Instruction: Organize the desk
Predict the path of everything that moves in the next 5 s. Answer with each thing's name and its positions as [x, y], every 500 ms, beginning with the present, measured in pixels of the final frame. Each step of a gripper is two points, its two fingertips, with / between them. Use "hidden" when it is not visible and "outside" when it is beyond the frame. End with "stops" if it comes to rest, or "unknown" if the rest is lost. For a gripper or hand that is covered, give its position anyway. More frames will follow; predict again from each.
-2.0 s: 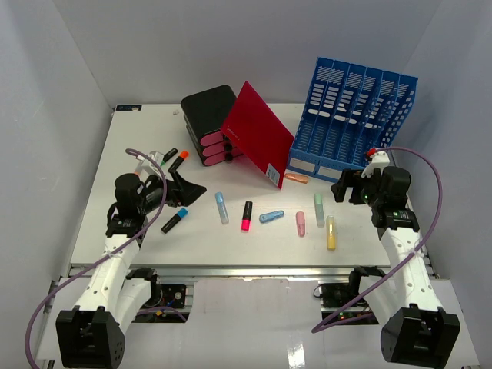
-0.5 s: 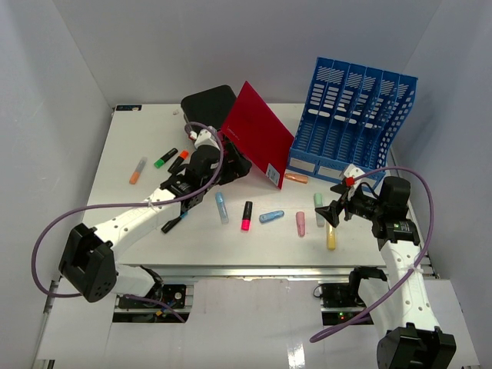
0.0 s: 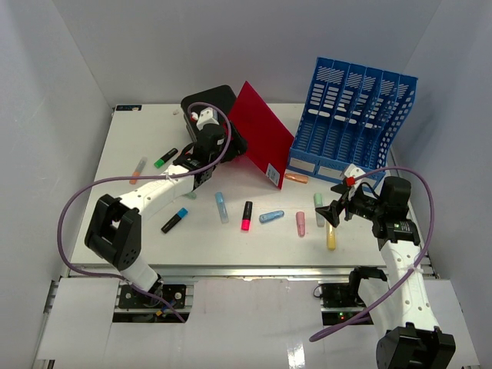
red clipboard folder: [259, 132] [259, 132] [259, 132] [261, 131] [262, 120] [256, 115] [254, 117] [254, 118] [253, 118] [256, 122] [276, 114]
robot's left gripper: [227, 149]/[246, 141] [231, 137]/[244, 132] [235, 131]/[239, 130] [241, 126]/[242, 125] [239, 114]/[240, 113] [234, 111]/[235, 110] [233, 112]/[234, 111] [233, 113]/[234, 112] [232, 113]/[233, 113] [226, 115]/[233, 108] [218, 101]/[234, 87]
robot's right gripper: [315, 208]/[330, 188] [315, 208]/[330, 189] [315, 208]/[330, 189] [313, 211]/[326, 191] [294, 196]/[306, 176] [264, 165]/[281, 144] [236, 151]/[254, 128] [240, 141]/[256, 122] [245, 135]/[252, 125] [244, 131]/[247, 128] [273, 123]/[276, 120]

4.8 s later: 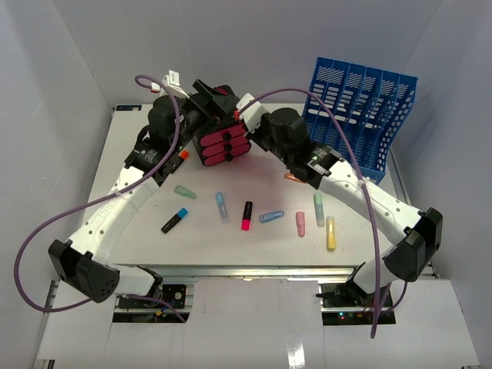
red clipboard folder: [260, 122] [294, 105] [329, 89] [347, 75] [346, 71] [342, 74] [340, 80] [338, 85] [336, 88] [334, 95] [332, 104]
robot's left gripper: [220, 114]/[237, 98] [209, 104]/[225, 93] [221, 158]/[236, 154] [219, 173]/[234, 172] [220, 176]/[235, 176] [223, 178]/[237, 177] [224, 178]/[239, 176] [227, 179]/[241, 177] [228, 181]/[242, 179] [228, 181]/[241, 180] [225, 187]/[239, 184]
robot's right gripper: [255, 127]/[258, 124] [300, 110]/[304, 108] [341, 95]/[346, 93] [351, 81]/[356, 79] [345, 75]/[349, 74] [339, 83]/[344, 82] [336, 100]/[340, 100] [337, 94]/[341, 94] [333, 100]/[337, 100] [332, 106]/[336, 106] [320, 126]/[348, 124]

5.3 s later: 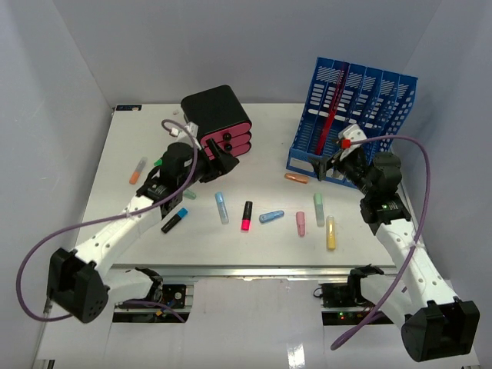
pink drawer with black knob: [224, 131] [224, 131] [224, 131] [224, 132] [225, 134] [229, 148] stops
robot's left gripper: [222, 167]/[238, 160] [224, 158]/[241, 152] [225, 142]/[238, 138] [219, 139]/[231, 136] [224, 146]/[233, 143] [232, 167]/[240, 165] [226, 170]/[250, 164] [227, 173]/[251, 175] [193, 194]/[213, 195] [197, 214]/[215, 211] [197, 217]/[214, 213]
robot's right gripper: [308, 156]/[330, 140] [307, 203]/[319, 181] [309, 204]/[321, 181] [310, 203]/[322, 181] [310, 203]/[322, 181] [310, 203]/[322, 181] [308, 210]/[317, 187] [291, 240]/[288, 212] [276, 234]/[270, 209] [275, 231]/[270, 213] [272, 224]/[270, 217]

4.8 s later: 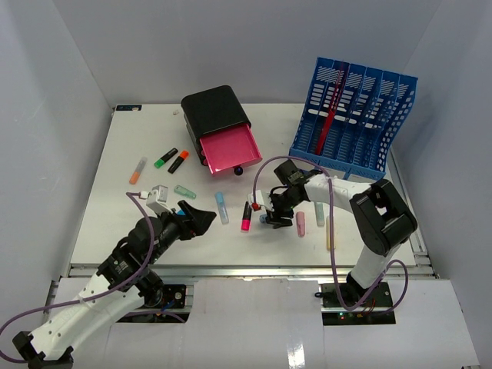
blue correction tape: [271, 218] [274, 220] [259, 196] [244, 169] [235, 158] [235, 164] stops
pink correction tape: [301, 224] [301, 224] [301, 224] [301, 224] [301, 224] [301, 224] [301, 224] [292, 224] [273, 219] [231, 153] [231, 149]
robot's left gripper: [198, 216]/[215, 213] [197, 218]/[214, 214] [199, 220]/[216, 217] [203, 222]/[219, 219] [224, 231]/[241, 228] [276, 235]/[298, 234] [294, 226]/[313, 226] [294, 225]/[301, 225] [270, 222]/[277, 222] [225, 150]/[229, 145] [226, 145]/[230, 137]
robot's right gripper: [273, 228]/[270, 213] [273, 223]/[272, 217] [247, 155]/[248, 147] [233, 149]/[235, 143] [231, 154]/[238, 134] [319, 170]/[336, 158] [334, 187]/[350, 179] [332, 188]/[348, 179] [329, 194]/[343, 181] [327, 198]/[339, 183] [327, 198]/[339, 183]

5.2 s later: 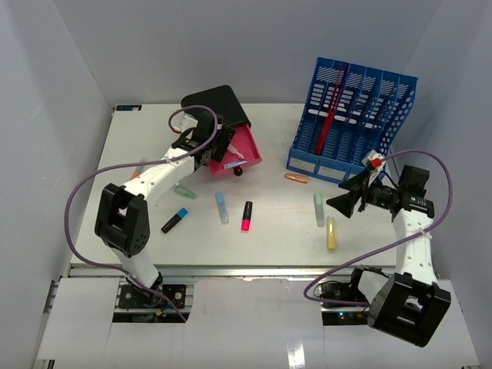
orange correction tape: [296, 178] [296, 178] hidden hidden hidden hidden hidden hidden hidden [237, 140] [240, 143]
robot's left gripper: [225, 149]/[233, 132] [216, 154]/[232, 140] [179, 180]/[201, 182] [176, 187]/[199, 189] [174, 187]/[197, 189] [173, 187]/[196, 189] [173, 187]/[196, 189] [173, 187]/[196, 189] [173, 188]/[196, 189] [178, 200]/[198, 195] [177, 210]/[195, 200]
robot's right gripper: [326, 200]/[337, 185] [304, 221]/[304, 195] [298, 190]/[298, 170] [292, 189]/[293, 172] [292, 187]/[293, 175] [295, 202]/[295, 191] [300, 198]/[299, 188] [298, 194]/[297, 189] [265, 164]/[265, 157] [228, 142]/[229, 136] [231, 140]/[237, 128]

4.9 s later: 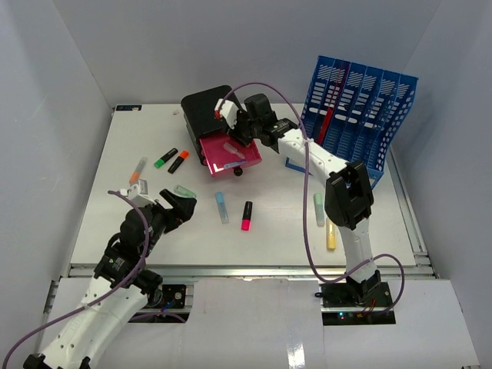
green correction tape: [185, 192] hidden [185, 192] [185, 192] [186, 192] [202, 173] [218, 154] [221, 153] [220, 158] stops
robot's left gripper: [176, 208]/[195, 199] [183, 210]/[199, 197] [175, 199]/[187, 184] [179, 199]/[190, 187] [181, 196]/[186, 191] [172, 171]/[178, 167] [220, 147]/[226, 149] [214, 136]/[221, 138] [208, 136]/[226, 141] [223, 148]/[242, 158] [250, 199]/[261, 217]
robot's right gripper: [232, 139]/[235, 130] [261, 140]/[269, 121] [299, 201]/[303, 185] [309, 195]/[315, 178] [313, 193]/[320, 177] [314, 193]/[322, 176] [315, 193]/[323, 176] [315, 193]/[323, 176] [316, 193]/[323, 176] [314, 203]/[319, 185] [314, 211]/[316, 196]

